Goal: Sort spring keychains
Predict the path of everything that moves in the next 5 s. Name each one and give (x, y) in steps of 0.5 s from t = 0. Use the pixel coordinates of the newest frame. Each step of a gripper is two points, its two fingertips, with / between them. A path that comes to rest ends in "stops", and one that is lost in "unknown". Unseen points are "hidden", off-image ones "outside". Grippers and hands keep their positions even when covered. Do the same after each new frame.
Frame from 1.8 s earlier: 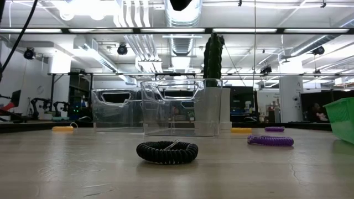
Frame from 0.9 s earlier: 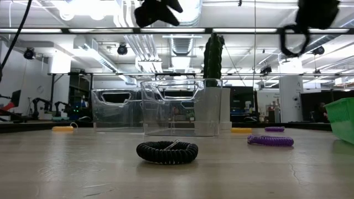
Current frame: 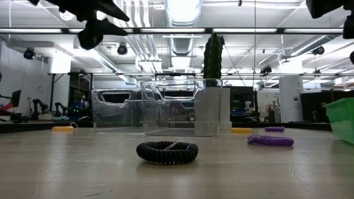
robot's left gripper: (125, 32)/(127, 21) (124, 39)/(125, 27) (124, 39)/(126, 27) outside outside (160, 6)/outside (167, 9)/outside (185, 34)/(204, 12) (164, 82)/(185, 70) (145, 102)/(167, 95) (150, 109)/(173, 100)
robot's right gripper: outside outside outside outside/(350, 62) (311, 1)/(307, 7) outside outside outside outside stops

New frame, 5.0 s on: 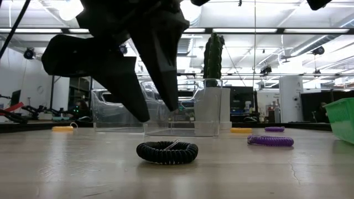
black spring keychain: (167, 153) (167, 153) (167, 153) (167, 153) (155, 151) (192, 112) hidden hidden hidden hidden hidden
robot's left gripper: (150, 109)/(173, 100) (147, 118)/(171, 109) (141, 143)/(165, 139) (134, 154)/(157, 151) (135, 152)/(138, 152) (161, 110)/(162, 110) outside outside outside outside outside

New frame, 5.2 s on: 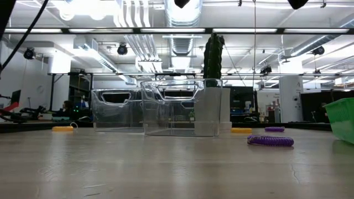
black spring keychain: hidden hidden hidden hidden (258, 0) (259, 0) (262, 1) (265, 3) hidden hidden (340, 62)
robot's left gripper: outside outside outside outside outside outside outside outside (148, 26)/(155, 26) (116, 34)/(123, 33) (96, 33)/(103, 29)
robot's right gripper: outside outside outside/(249, 0) outside outside outside outside outside/(265, 0) outside (335, 24)/(334, 25) (344, 66)/(344, 66)

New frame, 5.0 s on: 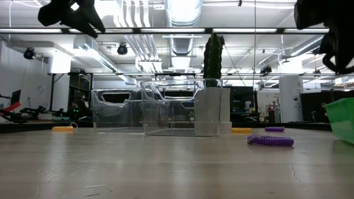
black spring keychain: (340, 62) (345, 68) (349, 74) (353, 78) hidden hidden hidden hidden hidden hidden hidden
robot's left gripper: (96, 33)/(103, 29) (90, 42)/(97, 39) (89, 45)/(96, 43) (89, 45)/(96, 43) (89, 45)/(96, 43) (89, 45)/(95, 43) (89, 45)/(95, 43) (90, 44)/(96, 42) stops
robot's right gripper: (344, 66)/(344, 66) (348, 83)/(347, 85) outside outside outside (318, 76)/(319, 80) (284, 70)/(286, 74) (274, 87)/(279, 89) (277, 105)/(284, 106) (270, 117)/(276, 117) (272, 120)/(278, 120)

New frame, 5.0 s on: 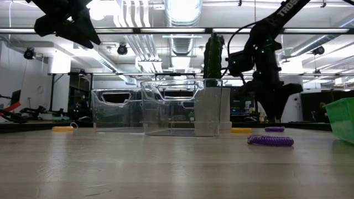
purple spring keychain: (274, 129) (274, 129) (274, 129) (278, 129) (283, 129) (285, 129) (285, 129) (289, 128) (294, 128) stops
robot's right gripper: (272, 120)/(278, 120) (273, 124)/(278, 124) (269, 126)/(275, 125) (268, 126)/(276, 126) (285, 129)/(292, 127) (280, 117)/(288, 116) (289, 126)/(297, 124) (294, 130)/(301, 128) (301, 132)/(309, 129) (304, 132)/(311, 130) (298, 124)/(305, 123)

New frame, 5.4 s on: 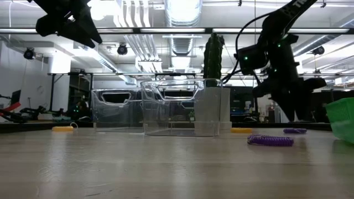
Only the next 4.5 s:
purple spring keychain: (295, 131) (298, 130) (298, 130) (296, 130) (296, 129) (296, 128) (295, 77) (313, 16) hidden hidden
robot's right gripper: (293, 121)/(301, 120) (291, 127)/(298, 125) (299, 133)/(306, 131) (302, 135)/(309, 132) (302, 136)/(306, 135) (298, 129)/(299, 129) (290, 88)/(291, 88) (305, 14)/(305, 16) outside outside

